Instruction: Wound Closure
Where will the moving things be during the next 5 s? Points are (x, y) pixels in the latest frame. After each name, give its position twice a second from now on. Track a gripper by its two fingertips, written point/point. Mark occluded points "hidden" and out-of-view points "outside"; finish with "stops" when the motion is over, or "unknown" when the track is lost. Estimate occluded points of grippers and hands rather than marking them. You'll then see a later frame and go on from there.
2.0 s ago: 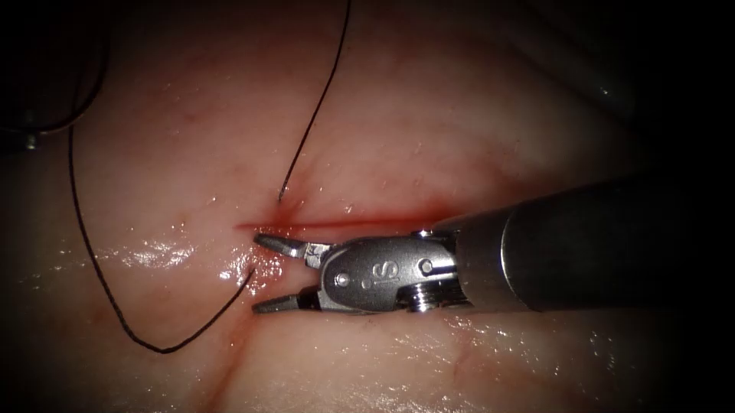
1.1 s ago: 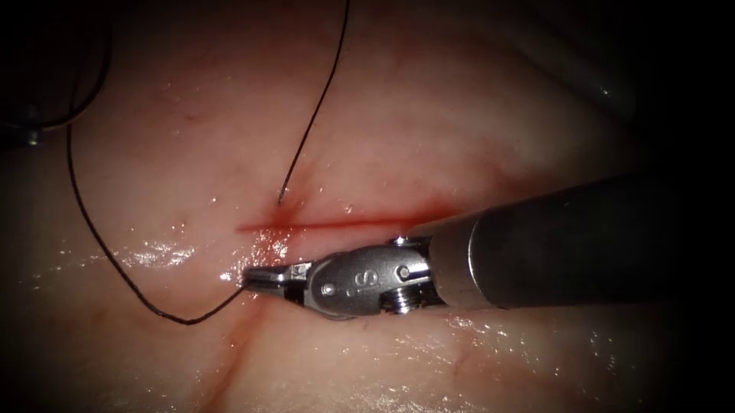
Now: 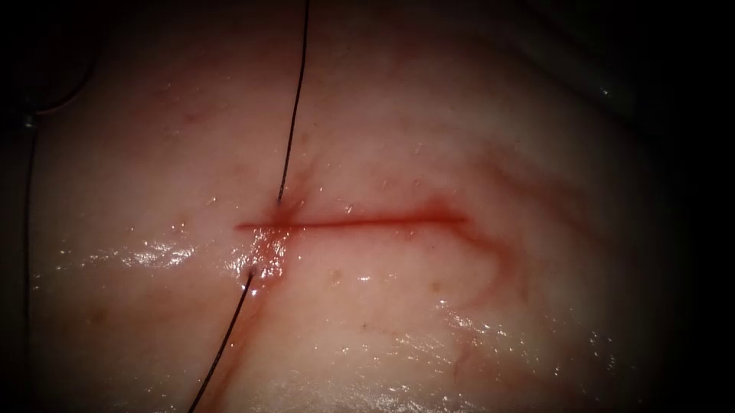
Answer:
black suture thread: (207, 218) (264, 206) (262, 206) (257, 206) (273, 204) (264, 206) (267, 206) (269, 206) (264, 206) (269, 206) (270, 206)
curved suture needle: (54, 80) hidden hidden (32, 83) (52, 78) (61, 80) (67, 83) (65, 87) (63, 90) (70, 89) (72, 88)
left gripper: (32, 101)/(34, 120) outside outside (1, 106)/(3, 124) (26, 99)/(30, 117) (42, 101)/(46, 120) (51, 102)/(53, 122) (49, 108)/(52, 127) (47, 110)/(51, 130) (56, 108)/(59, 128) (58, 108)/(61, 127)
right gripper: outside (254, 296)/(262, 372) (245, 261)/(252, 311) (239, 280)/(240, 290) outside outside outside (239, 262)/(247, 329) (222, 280)/(224, 293) outside outside

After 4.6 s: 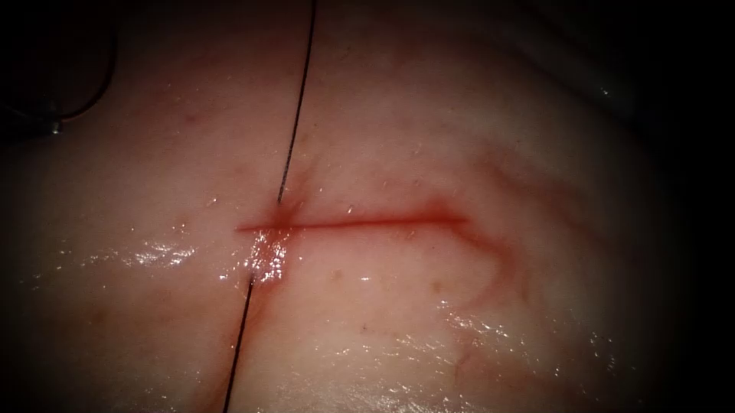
left gripper: (57, 108)/(61, 127) (58, 108)/(62, 127) (57, 109)/(60, 128) (49, 112)/(52, 134) (45, 114)/(48, 135) (47, 114)/(51, 135) (58, 114)/(61, 135) (62, 115)/(65, 136) (62, 117)/(65, 138) (60, 119)/(64, 141) (55, 119)/(58, 141)
right gripper: outside outside (252, 290)/(263, 360) (243, 244)/(250, 295) (239, 292)/(240, 302) (229, 366)/(231, 379) outside outside outside (280, 266)/(285, 334) (251, 224)/(254, 288)

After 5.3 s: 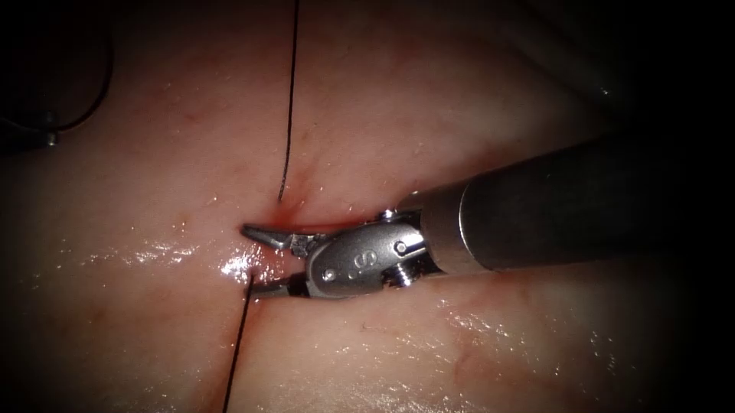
black suture thread: (264, 206) (262, 206) (263, 206) (268, 206) (277, 206) stops
curved suture needle: (68, 99) (72, 99) (84, 99) (90, 100) (90, 101) (91, 103) (94, 106) (96, 108) (109, 113) (117, 116) (113, 121)
left gripper: (53, 117)/(56, 139) (57, 118)/(61, 139) (74, 118)/(76, 140) (81, 120)/(83, 141) (82, 120)/(85, 142) (84, 123)/(86, 144) (87, 126)/(88, 147) (89, 130)/(90, 151) (104, 135)/(105, 156) (113, 137)/(114, 158) (110, 143)/(111, 165)
right gripper: (241, 229)/(246, 293) (234, 274)/(235, 285) outside outside (243, 407)/(262, 411) (243, 382)/(258, 389) (243, 341)/(252, 349) (243, 300)/(246, 309) outside outside (241, 332)/(256, 402)

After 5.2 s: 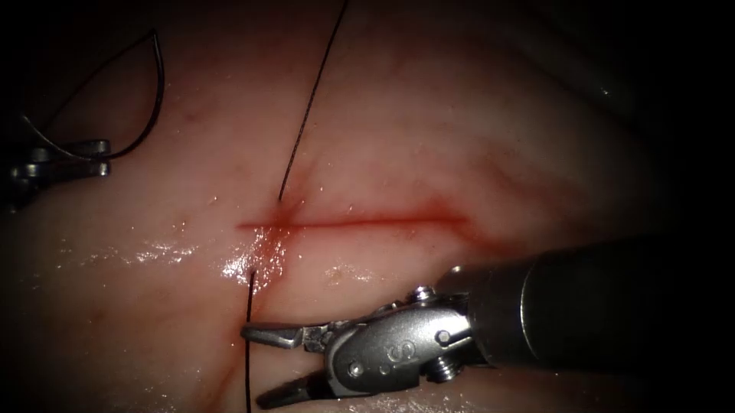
black suture thread: (281, 206) (283, 206) (284, 206) (279, 206) (275, 206) (279, 206) (282, 206) (280, 208) (260, 221) (218, 247) (220, 247)
curved suture needle: (111, 124) (115, 122) (119, 121) (125, 121) (127, 122) (130, 125) (134, 126) (137, 124) (140, 124) (148, 128) (142, 131)
left gripper: (108, 147)/(109, 169) (112, 145)/(113, 167) (117, 143)/(118, 165) (122, 144)/(123, 165) (123, 145)/(125, 167) (126, 148)/(128, 170) (133, 148)/(134, 170) (136, 146)/(137, 167) (139, 146)/(140, 168) (145, 151)/(147, 173) (140, 154)/(141, 177)
right gripper: (241, 332)/(256, 402) (242, 318)/(251, 363) (242, 304)/(246, 324) outside outside (247, 352)/(262, 411) (248, 287)/(257, 351) (237, 274)/(241, 313) (226, 305)/(227, 315) outside outside

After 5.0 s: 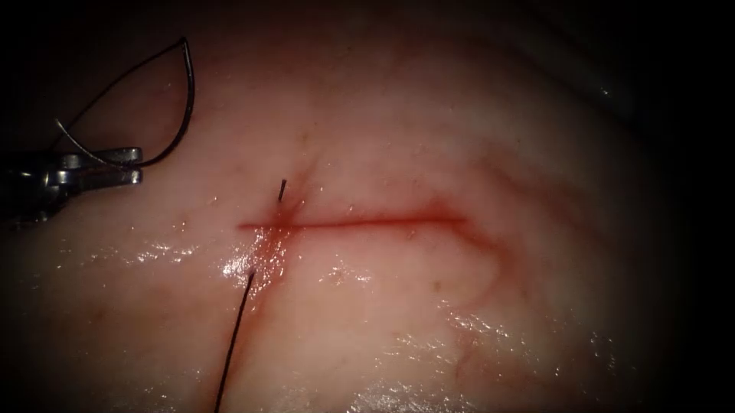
black suture thread: (220, 247) (224, 247) (226, 247) (224, 247) (224, 247) (226, 245) (228, 240) (228, 234) (222, 227) (217, 221) (217, 218)
curved suture needle: (142, 131) (141, 131) (145, 128) (134, 130) (131, 131) (129, 133) (129, 132) (137, 119) (156, 105) (178, 90) (205, 79)
left gripper: (140, 154)/(141, 177) (140, 153)/(141, 176) (144, 151)/(144, 174) (133, 153)/(133, 175) (130, 154)/(130, 176) (128, 156)/(128, 178) (128, 155)/(128, 177) (134, 142)/(134, 165) (156, 129)/(156, 149) (178, 115)/(178, 135) (187, 103)/(187, 136)
right gripper: outside (305, 323)/(306, 393) (316, 179)/(292, 243) (296, 144)/(263, 185) (288, 161)/(259, 191) (271, 176)/(263, 184) (272, 147)/(265, 155) (279, 121)/(272, 130) (281, 107)/(274, 115) (293, 96)/(279, 117) (329, 95)/(303, 140)

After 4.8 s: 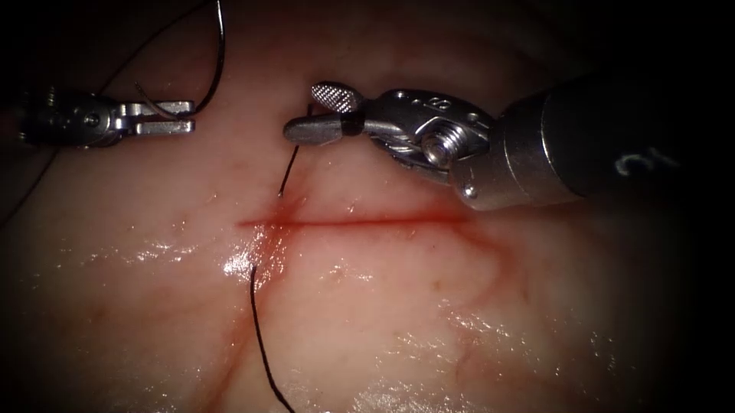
curved suture needle: (195, 80) (220, 76) (246, 71) (261, 69) stops
left gripper: (194, 107)/(194, 126) (177, 98)/(176, 150) (160, 89)/(159, 173) (163, 166)/(159, 260) (220, 351)/(214, 411) (308, 388)/(300, 411) (345, 405)/(341, 411) (305, 339)/(304, 355) (296, 309)/(293, 326) (295, 306)/(292, 323) (296, 303)/(293, 321)
right gripper: (312, 89)/(285, 130) (354, 104)/(331, 154) (396, 118)/(378, 179) (420, 134)/(405, 202) (417, 147)/(404, 216) (414, 171)/(402, 239) (408, 202)/(398, 272) (286, 218)/(291, 292) (203, 212)/(207, 289) (185, 233)/(188, 274) (178, 249)/(180, 262)

